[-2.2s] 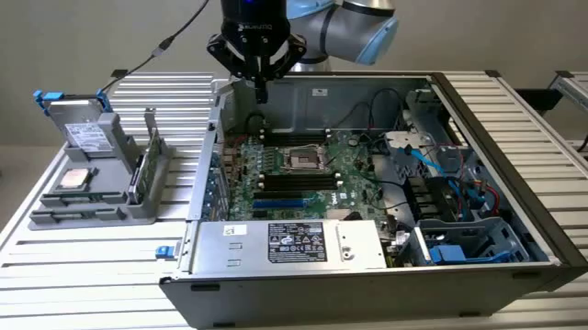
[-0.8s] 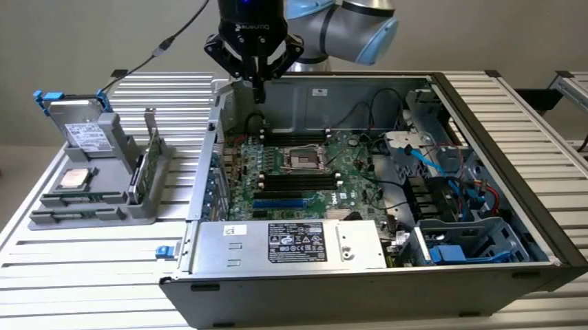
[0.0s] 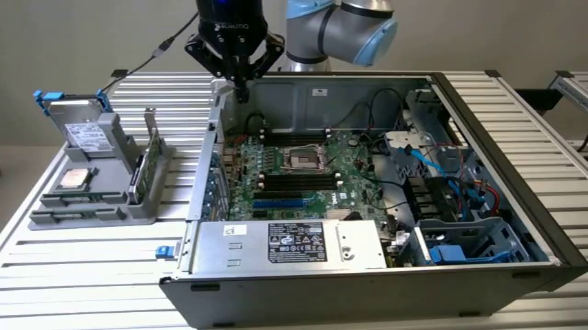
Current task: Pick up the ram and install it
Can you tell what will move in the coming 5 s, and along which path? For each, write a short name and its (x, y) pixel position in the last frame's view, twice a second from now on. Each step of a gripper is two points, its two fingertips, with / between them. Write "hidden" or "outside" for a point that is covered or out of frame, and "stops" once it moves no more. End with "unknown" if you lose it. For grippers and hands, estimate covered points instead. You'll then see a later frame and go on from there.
gripper: (244, 98)/(244, 98) (230, 98)/(230, 98) (216, 98)/(215, 98) (200, 98)/(200, 98) (185, 99)/(185, 99) (169, 99)/(169, 99) (154, 99)/(154, 99) (138, 100)/(138, 100) (123, 100)/(123, 100) (107, 101)/(107, 101) (91, 102)/(91, 102)

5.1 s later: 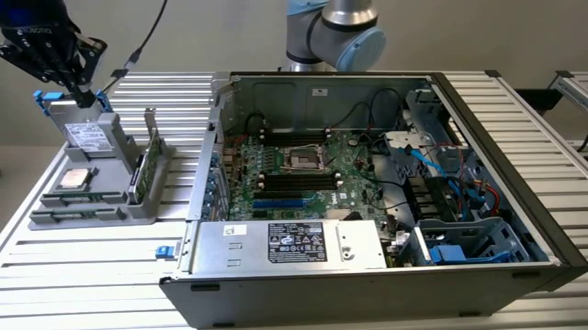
gripper: (88, 102)/(88, 102) (78, 103)/(78, 103) (70, 105)/(70, 105) (62, 107)/(62, 107) (57, 111)/(57, 111) (53, 115)/(53, 115) (51, 122)/(51, 122) (51, 130)/(51, 130) stops

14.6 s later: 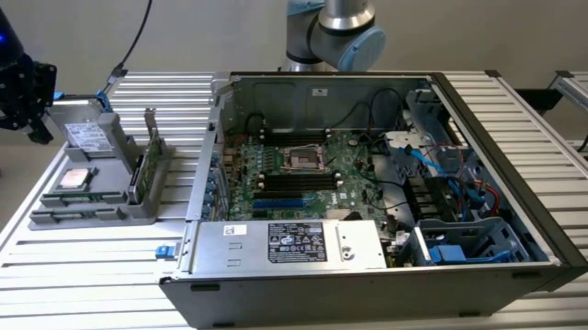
gripper: (42, 139)/(42, 139) (43, 140)/(43, 140) (43, 141)/(43, 141) (44, 142)/(44, 142) (44, 143)/(44, 143) (45, 144)/(45, 144) (45, 144)/(45, 144) (47, 140)/(43, 147) (48, 139)/(42, 149) (50, 143)/(44, 152) (51, 147)/(45, 157)

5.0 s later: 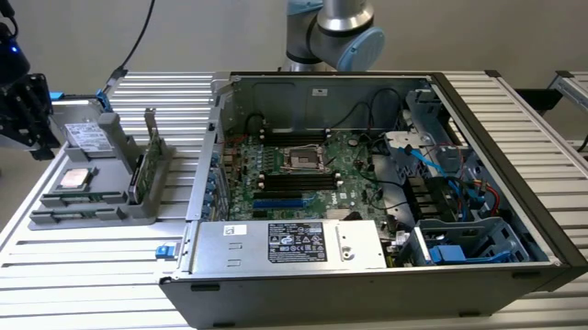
gripper: (51, 147)/(45, 157) (51, 151)/(46, 162) (54, 154)/(47, 167) (57, 158)/(50, 171) (60, 161)/(54, 175) (63, 165)/(57, 179) (66, 169)/(60, 183) (68, 173)/(63, 186) (71, 177)/(65, 190) (73, 180)/(68, 194) (76, 184)/(71, 198)

